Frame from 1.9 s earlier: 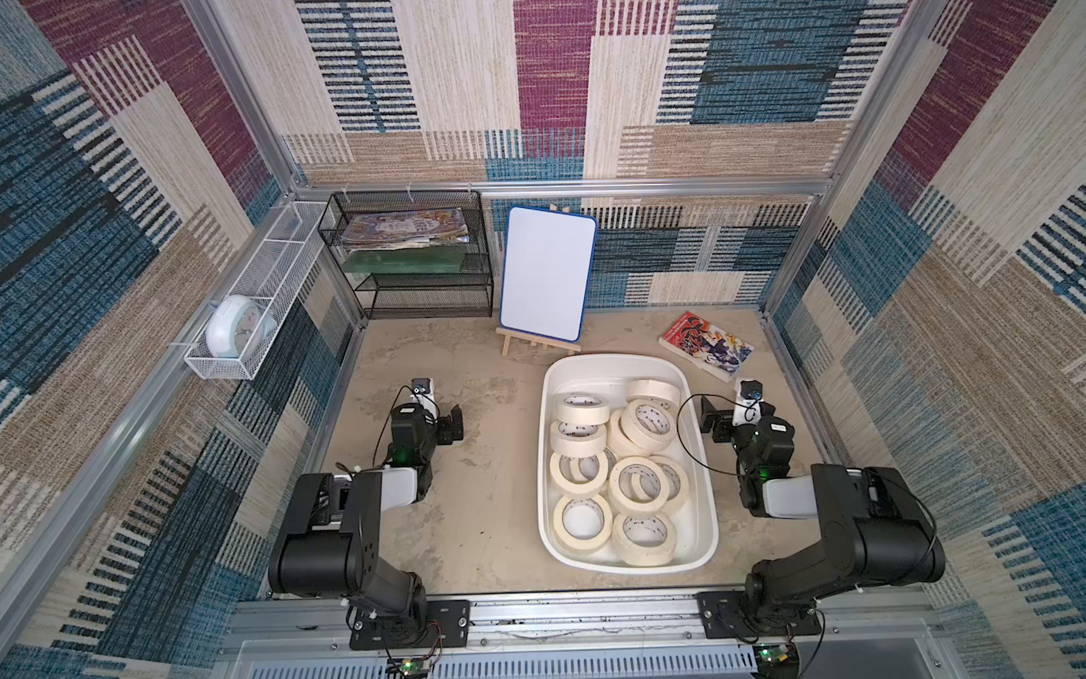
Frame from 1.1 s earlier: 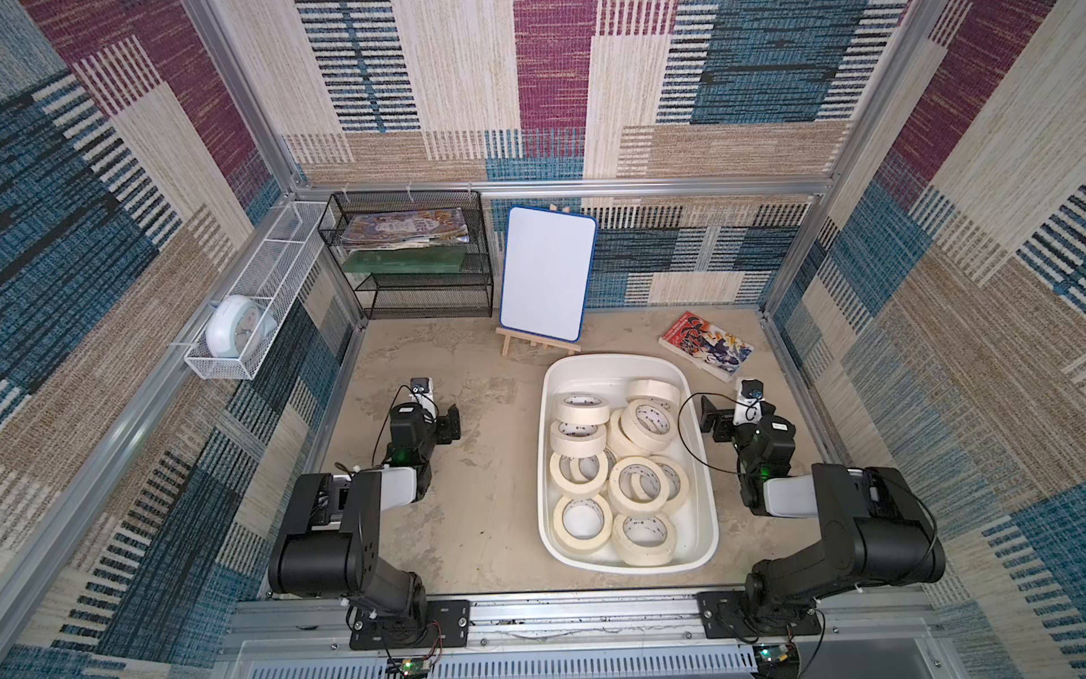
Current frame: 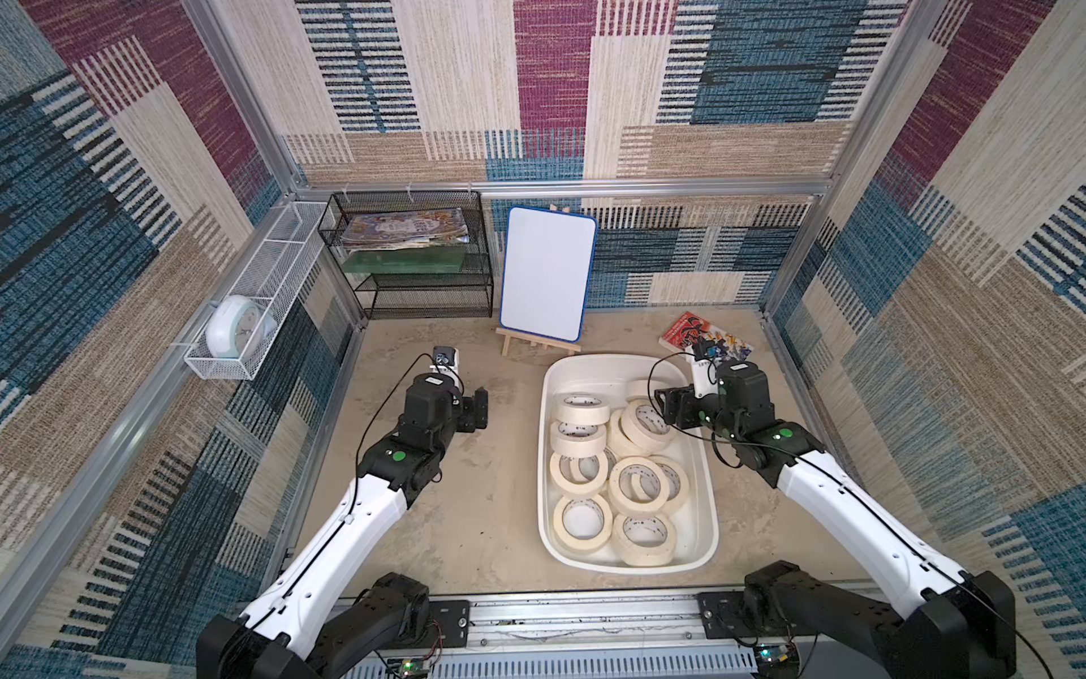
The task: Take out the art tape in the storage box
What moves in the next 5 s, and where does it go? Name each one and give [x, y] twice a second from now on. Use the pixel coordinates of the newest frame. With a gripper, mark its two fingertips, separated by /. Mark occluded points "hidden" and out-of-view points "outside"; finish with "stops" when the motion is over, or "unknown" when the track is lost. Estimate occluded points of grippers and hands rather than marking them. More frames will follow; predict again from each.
cream masking tape roll: [648, 423] [648, 423] [647, 423] [634, 432] [630, 436] [628, 424] [605, 415] [568, 419] [559, 418] [507, 403] [435, 394]
robot's left gripper: [436, 387]/[482, 390] [445, 403]/[488, 404] [446, 406]/[489, 407] [443, 404]/[485, 405] [442, 405]/[485, 406] [444, 404]/[487, 405] [496, 388]/[536, 397] [519, 402]/[556, 412] [538, 403]/[546, 405] [490, 388]/[501, 389] [404, 403]/[414, 400]
robot's right gripper: [657, 392]/[691, 387] [627, 421]/[652, 416] [631, 427]/[636, 426] [605, 453]/[620, 446] [643, 426]/[682, 423] [648, 431]/[663, 430] [614, 398]/[622, 395] [583, 403]/[591, 400] [574, 405]/[582, 401] [568, 384]/[613, 367] [613, 385]/[659, 373]

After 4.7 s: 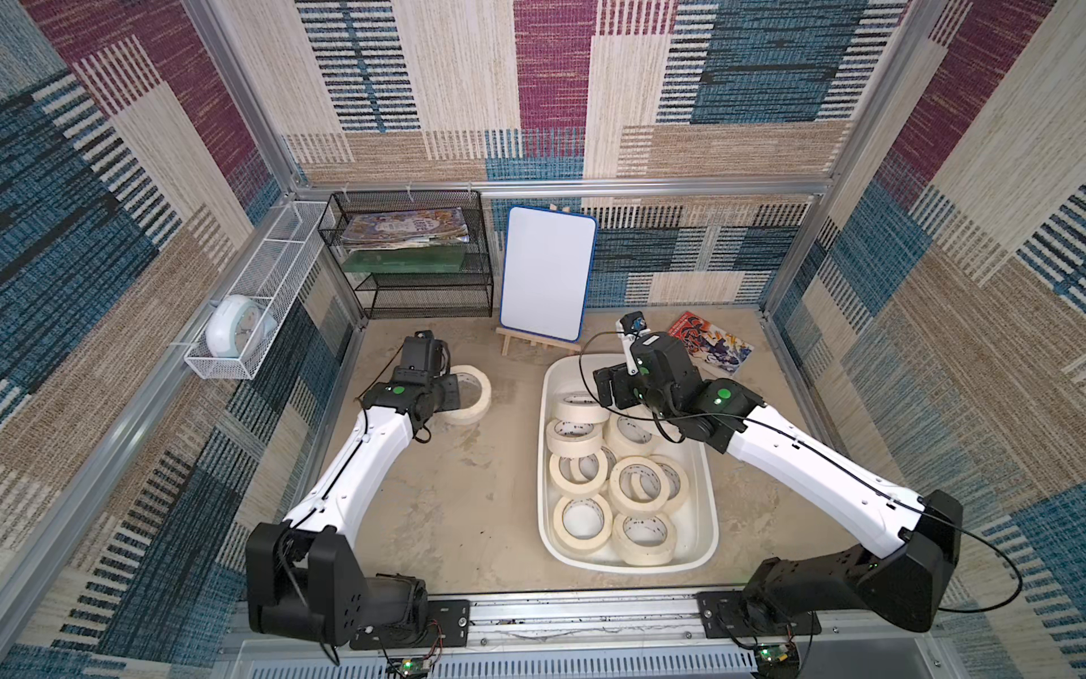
cream masking tape roll: [463, 394] [420, 395] [407, 399] [407, 399] hidden hidden hidden hidden hidden hidden hidden
cream masking tape roll: hidden [657, 414] [657, 414] [657, 414] [657, 414] [654, 417] [646, 433] [638, 453] [636, 445] [658, 424] [657, 423]
robot's left gripper: [435, 391]/[446, 390] [392, 395]/[400, 391] [385, 403]/[394, 400] [368, 398]/[400, 386] [423, 396]/[459, 389] [434, 399]/[470, 394] [433, 398]/[470, 393] [432, 398]/[469, 393] [433, 400]/[469, 395] [462, 391]/[499, 392] [472, 394]/[509, 398]
robot's right gripper: [595, 374]/[642, 361] [625, 392]/[671, 381] [639, 403]/[684, 394] [622, 396]/[666, 386] [632, 402]/[658, 398] [633, 412]/[644, 410] [615, 444]/[623, 440] [608, 443]/[649, 426] [645, 433]/[674, 428] [642, 399]/[644, 398] [643, 420]/[683, 412]

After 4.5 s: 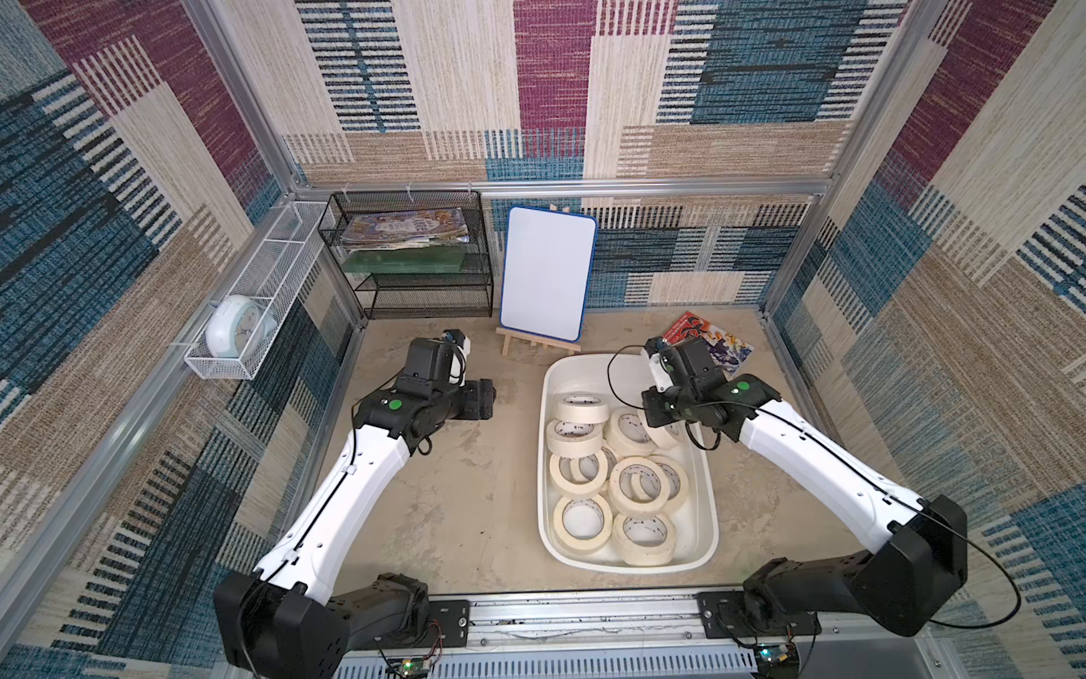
cream masking tape roll: [658, 424] [657, 423] [656, 422] [655, 421] [656, 421] [655, 421] [653, 421] [647, 429] [636, 462] [635, 452] [606, 421]
robot's left gripper: [458, 393]/[495, 394] [472, 393]/[509, 397] [472, 398]/[510, 402] [472, 400]/[510, 404] [471, 402]/[509, 406] [461, 398]/[500, 402] [459, 403]/[497, 407] [456, 403]/[495, 406] [455, 402]/[494, 405] [458, 404]/[497, 407] [491, 395]/[528, 403]
robot's right gripper: [647, 402]/[649, 402] [642, 420]/[681, 411] [634, 425]/[663, 419] [641, 404]/[647, 402] [633, 425]/[656, 419] [614, 402]/[617, 401] [627, 423]/[660, 414] [615, 426]/[623, 423] [605, 473]/[641, 452] [641, 445]/[675, 436] [630, 401]/[638, 398]

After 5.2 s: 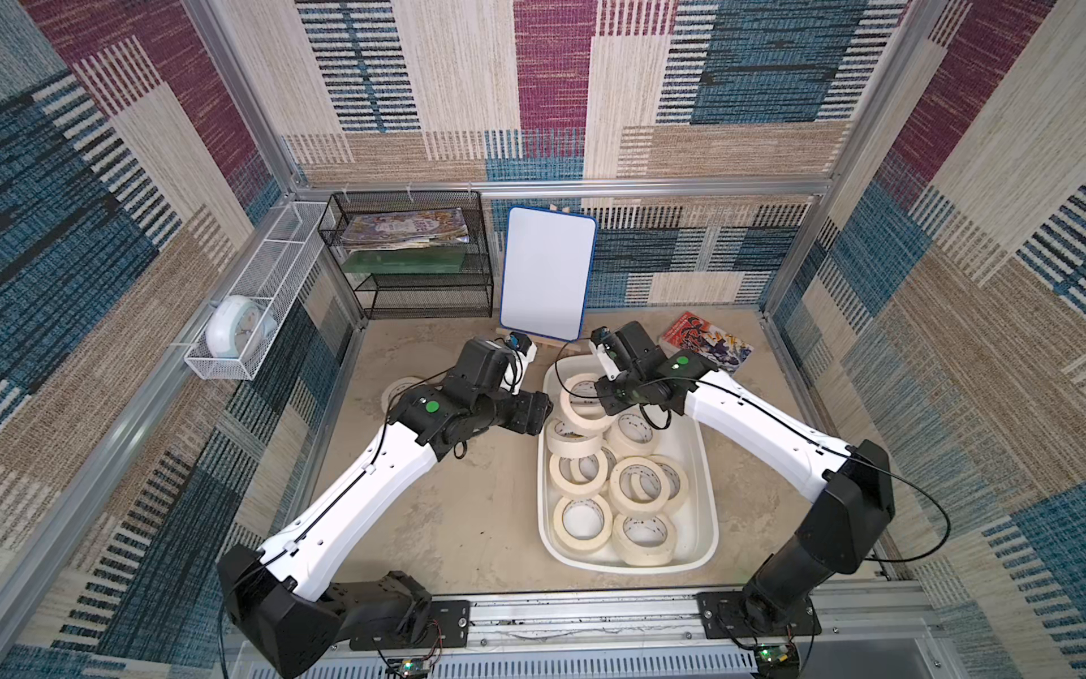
cream masking tape roll: [407, 399] [407, 399] [407, 399] [407, 399] [407, 400] [401, 401] [390, 402] stops
cream masking tape roll: [587, 402] [579, 412] [554, 407] [505, 390] [469, 390] [454, 393] [446, 392] [446, 392] [446, 392] hidden [446, 392]
cream masking tape roll: [638, 484] [638, 484] [638, 484] [638, 484] [638, 484] [638, 484] [638, 484] [638, 484] [636, 472] [631, 443] [600, 419]
robot's left gripper: [516, 396]/[551, 407] [534, 396]/[564, 404] [540, 391]/[549, 393] [464, 376]/[474, 377] [451, 390]/[460, 389] [428, 393]/[436, 392] [419, 398]/[438, 394] [423, 379]/[457, 373] [452, 381]/[490, 381] [479, 379]/[518, 385] [546, 391]/[583, 407]
robot's right gripper: [603, 392]/[611, 389] [583, 403]/[592, 398] [572, 398]/[608, 380] [623, 378]/[668, 367] [628, 403]/[671, 391] [631, 404]/[674, 393] [649, 443]/[694, 437] [647, 478]/[684, 475] [651, 477]/[664, 476] [648, 441]/[657, 439] [612, 406]/[621, 404]

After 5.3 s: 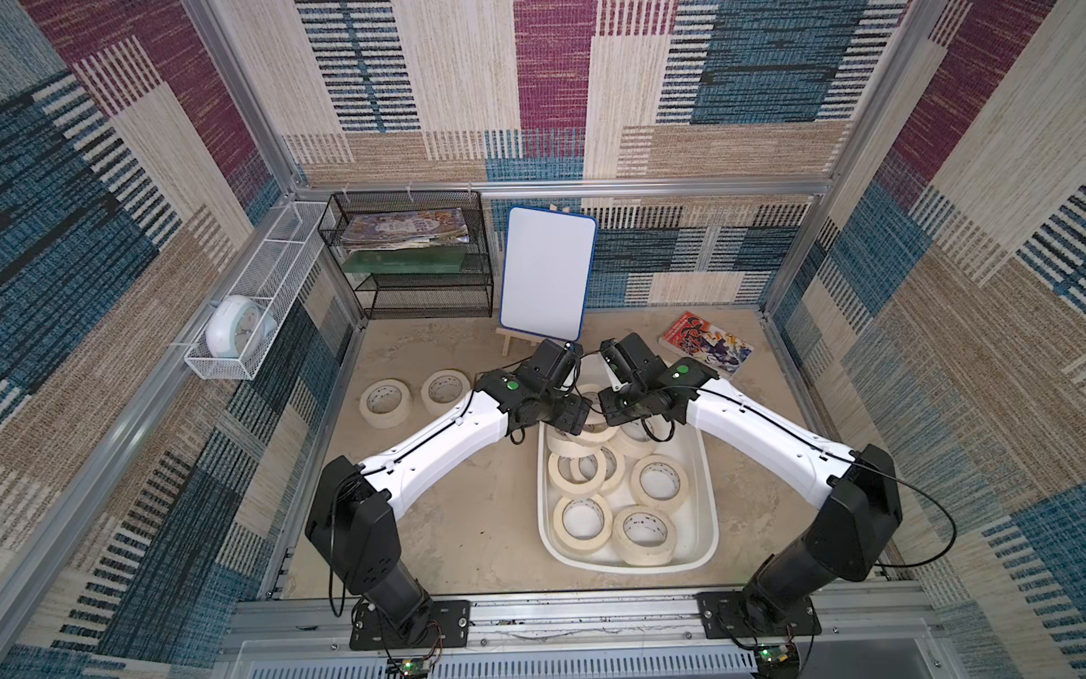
cream masking tape roll: [589, 418] [584, 412] [545, 384] [496, 368] [489, 386] [481, 397] [477, 400] [477, 401] [477, 401] hidden [477, 401]
cream masking tape roll: [633, 431] [633, 431] [633, 431] [633, 431] [633, 431] [633, 431] [633, 431] [634, 427] [636, 422] [612, 414] [590, 421]
robot's left gripper: [552, 400]/[586, 414] [568, 397]/[576, 400] [505, 364]/[515, 366] [491, 359]/[500, 360] [475, 385]/[483, 385] [459, 394]/[468, 394] [457, 383]/[484, 383] [475, 390]/[506, 393] [482, 403]/[512, 405] [523, 396]/[554, 403] [556, 395]/[586, 406]
robot's right gripper: [607, 407]/[616, 405] [590, 403]/[633, 392] [642, 380]/[691, 375] [651, 393]/[699, 389] [654, 401]/[701, 396] [650, 408]/[696, 403] [639, 410]/[675, 407] [638, 420]/[666, 418] [651, 426]/[659, 425] [624, 404]/[633, 401] [606, 410]/[615, 406]

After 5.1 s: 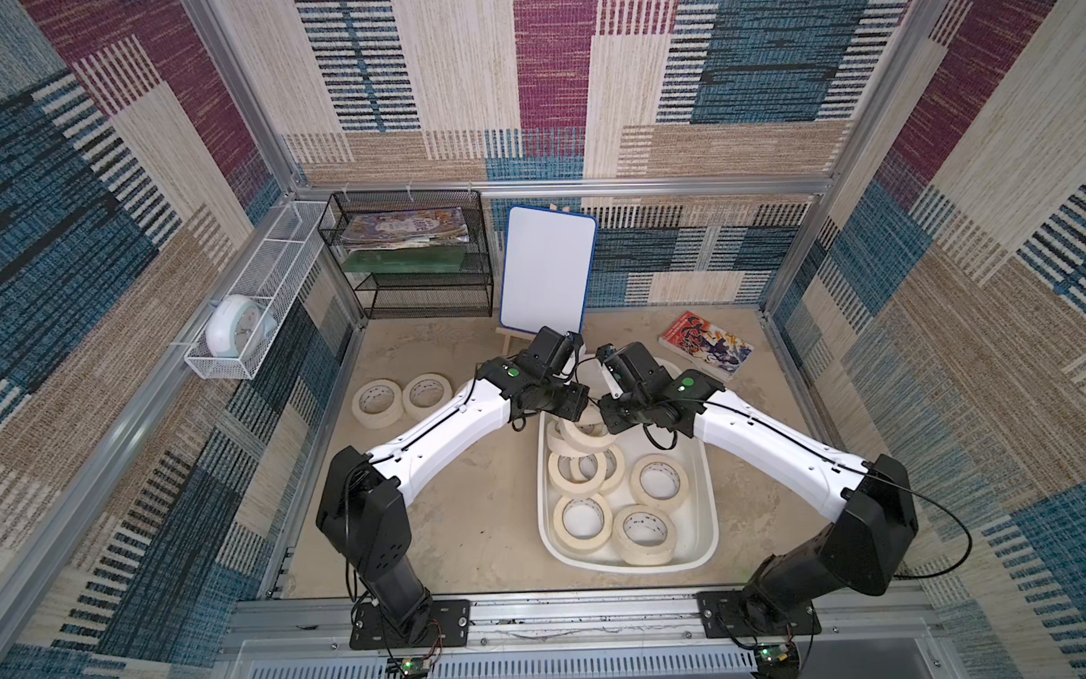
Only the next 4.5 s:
cream masking tape roll: [587, 423] [581, 422] [533, 417] [417, 440] [383, 458] [374, 449] [370, 446] hidden hidden hidden
robot's left gripper: [562, 396]/[587, 405] [572, 401]/[581, 405] [514, 400]/[525, 402] [381, 451]/[391, 445] [354, 477]/[363, 470] [348, 461]/[357, 455] [328, 458]/[368, 435] [390, 412]/[438, 402] [441, 418]/[488, 419] [438, 424]/[485, 428]
robot's right gripper: [605, 410]/[614, 407] [597, 409]/[618, 399] [603, 388]/[646, 374] [611, 392]/[653, 378] [613, 399]/[652, 384] [620, 409]/[659, 395] [624, 423]/[664, 411] [636, 461]/[663, 454] [640, 472]/[667, 467] [639, 452]/[670, 446]

